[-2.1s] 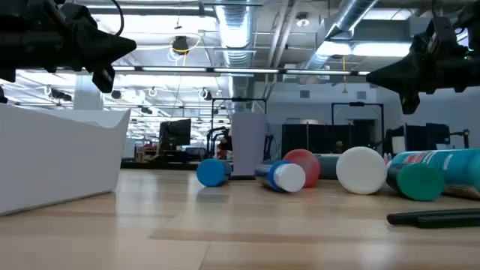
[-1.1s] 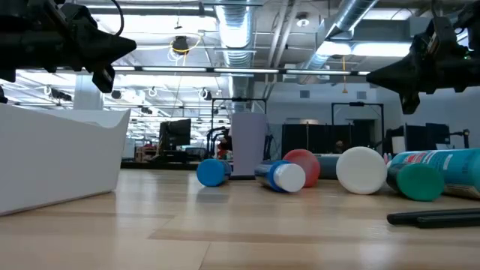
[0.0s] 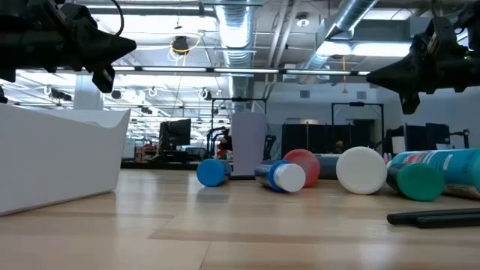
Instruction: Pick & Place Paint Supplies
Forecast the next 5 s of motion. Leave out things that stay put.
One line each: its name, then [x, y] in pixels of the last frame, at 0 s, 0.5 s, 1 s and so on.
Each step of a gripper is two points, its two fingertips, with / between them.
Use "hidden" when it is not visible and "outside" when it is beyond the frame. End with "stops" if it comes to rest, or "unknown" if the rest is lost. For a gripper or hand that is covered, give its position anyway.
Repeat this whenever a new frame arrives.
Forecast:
robot's left gripper: [138, 48]/[138, 48] [138, 48]/[138, 48] [138, 48]/[138, 48] [138, 48]/[138, 48] [131, 4]/[131, 4] outside outside outside outside outside outside
robot's right gripper: [365, 79]/[365, 80] [365, 79]/[365, 80] [365, 80]/[365, 80] [365, 80]/[365, 80] [365, 80]/[365, 80] [365, 79]/[365, 80] [365, 80]/[365, 80] [365, 80]/[365, 80] [372, 31]/[372, 32] outside outside

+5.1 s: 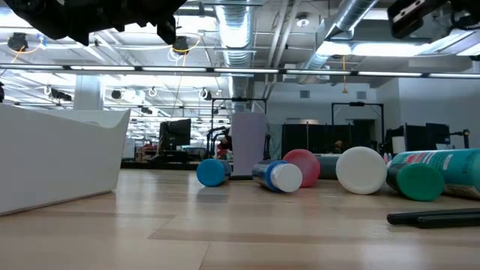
black-handled paintbrush: [459, 221] [459, 221] [459, 221] [459, 221] [459, 221] [459, 221] [459, 221] [459, 221] [459, 221] [459, 221] [451, 216]

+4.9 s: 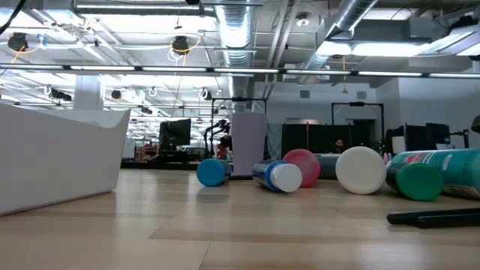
black-handled paintbrush: [459, 221] [433, 206] [424, 200] [398, 165] [372, 122] [350, 96] [344, 96] [343, 98] [340, 99] [336, 101] [330, 103]
black-handled paintbrush: [445, 215] [412, 200] [395, 195] [386, 195] stops
robot's left gripper: outside outside outside [327, 29]/[326, 18] [326, 57]/[328, 46] [304, 96]/[308, 89] [297, 105]/[302, 102] [293, 110]/[298, 108] [292, 112]/[295, 111] [290, 115]/[292, 114] [289, 117]/[290, 117]
robot's right gripper: outside outside outside outside [460, 118]/[460, 118] [410, 94]/[410, 94] [399, 94]/[399, 94] [401, 95]/[401, 95] [395, 96]/[395, 96] [388, 97]/[388, 97] [387, 98]/[387, 98]

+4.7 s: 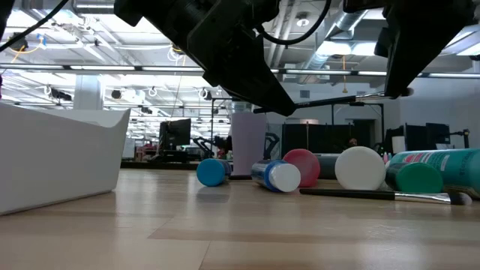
black-handled paintbrush: [334, 101] [327, 104] [321, 107] [319, 107] hidden hidden hidden hidden hidden hidden hidden
robot's left gripper: [289, 116]/[292, 115] [284, 122]/[284, 122] [282, 124]/[283, 124] [283, 123]/[284, 123] [278, 83]/[279, 83] outside outside outside stops
robot's right gripper: [388, 98]/[388, 98] [384, 98]/[384, 98] [376, 91]/[373, 94] outside outside outside outside outside outside outside outside

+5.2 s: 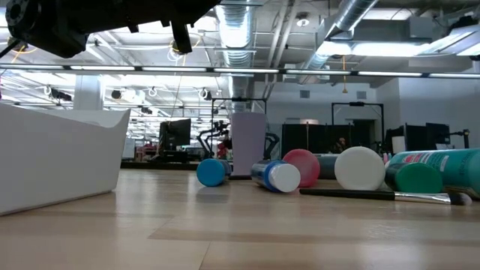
black-handled paintbrush: hidden hidden [246, 9] [260, 37] [261, 70] [253, 92] [257, 95] hidden hidden hidden hidden
robot's left gripper: outside outside [235, 5]/outside [213, 8]/outside stops
robot's right gripper: outside outside outside [260, 22]/[260, 22] [256, 61]/[256, 61] [248, 85]/[248, 85] [248, 90]/[252, 91] [248, 92]/[253, 92] [246, 77]/[251, 78] [253, 25]/[256, 27] [277, 3]/[277, 8]

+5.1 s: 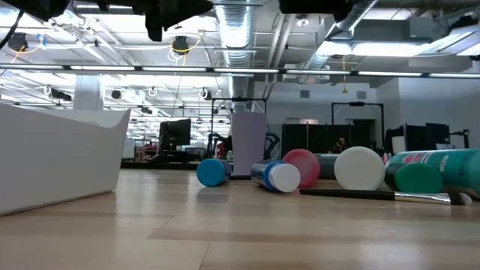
robot's right gripper: [283, 2]/[283, 8] [325, 65]/[326, 67] [334, 126]/[337, 126] [354, 143]/[358, 143] [350, 144]/[356, 143] [355, 157]/[362, 155] [355, 163]/[363, 160] [351, 162]/[359, 161] [364, 188]/[369, 182] [354, 171]/[360, 170] [355, 171]/[360, 170]

